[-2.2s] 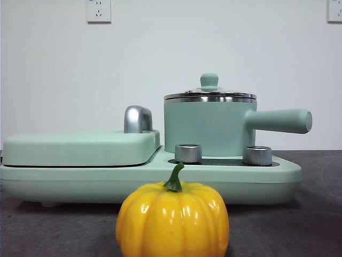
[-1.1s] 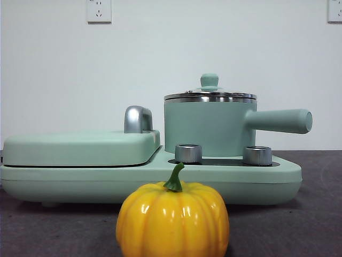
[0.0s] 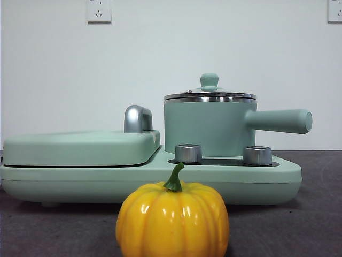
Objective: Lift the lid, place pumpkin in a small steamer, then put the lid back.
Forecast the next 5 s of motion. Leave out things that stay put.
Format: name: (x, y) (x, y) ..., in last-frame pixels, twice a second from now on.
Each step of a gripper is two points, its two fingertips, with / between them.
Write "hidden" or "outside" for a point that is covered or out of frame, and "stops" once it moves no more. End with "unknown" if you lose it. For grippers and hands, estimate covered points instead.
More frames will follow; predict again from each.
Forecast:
glass lid with green knob: (210, 91) (210, 91) (210, 91) (210, 91) (210, 91) (210, 91) (210, 91) (210, 88) (194, 73) (154, 48) (109, 39)
left gripper: outside outside (106, 19)/(135, 0) (165, 41)/(199, 19) (194, 67)/(230, 56) (197, 81)/(233, 74) (200, 88)/(229, 85) (204, 83)/(221, 82) (187, 65)/(205, 64) (147, 39)/(166, 37) (104, 30)/(122, 29)

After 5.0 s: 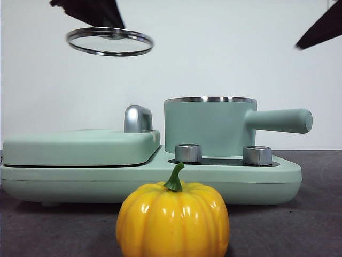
glass lid with green knob: (110, 39) (84, 43) (79, 44) stops
yellow toy pumpkin: (173, 221) (173, 221) (173, 221) (173, 221) (176, 220) (170, 167) (172, 75) (198, 67) (210, 102) (210, 114) hidden
left gripper: (105, 30)/(123, 28) (81, 34)/(98, 34) (76, 35)/(94, 35) stops
right gripper: (265, 0)/(298, 47) (184, 58)/(242, 100) (130, 141)/(210, 159) (125, 219)/(208, 205) (130, 256)/(207, 230) (127, 194)/(198, 179) (136, 86)/(197, 86) (173, 77)/(216, 77) (187, 113)/(224, 111) (188, 130)/(223, 128) (188, 138)/(223, 135)

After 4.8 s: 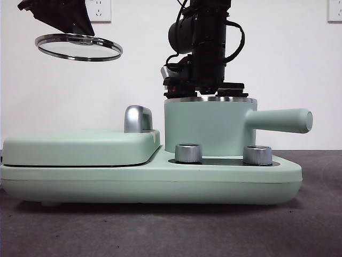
glass lid with green knob: (79, 44) (79, 44) (79, 44) (79, 44) (82, 44) (106, 40) (147, 40) (190, 53) (206, 80) (208, 89) (210, 90)
left gripper: (76, 35)/(94, 35) (76, 35)/(94, 35) (76, 35)/(94, 35) (76, 35)/(94, 35) (78, 35)/(96, 34) (100, 31)/(119, 28) (141, 31)/(160, 27) (184, 44)/(202, 40) (200, 72)/(216, 70) (202, 85)/(219, 83) (204, 87)/(221, 85)
right gripper: (188, 138)/(222, 135) (189, 138)/(223, 135) (188, 139)/(224, 136) (184, 127)/(227, 127) (190, 52)/(232, 60) outside outside outside outside outside outside

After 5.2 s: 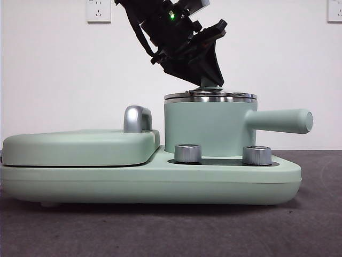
left gripper: (205, 87)/(222, 86) (200, 87)/(238, 79) outside outside outside outside outside outside outside outside outside

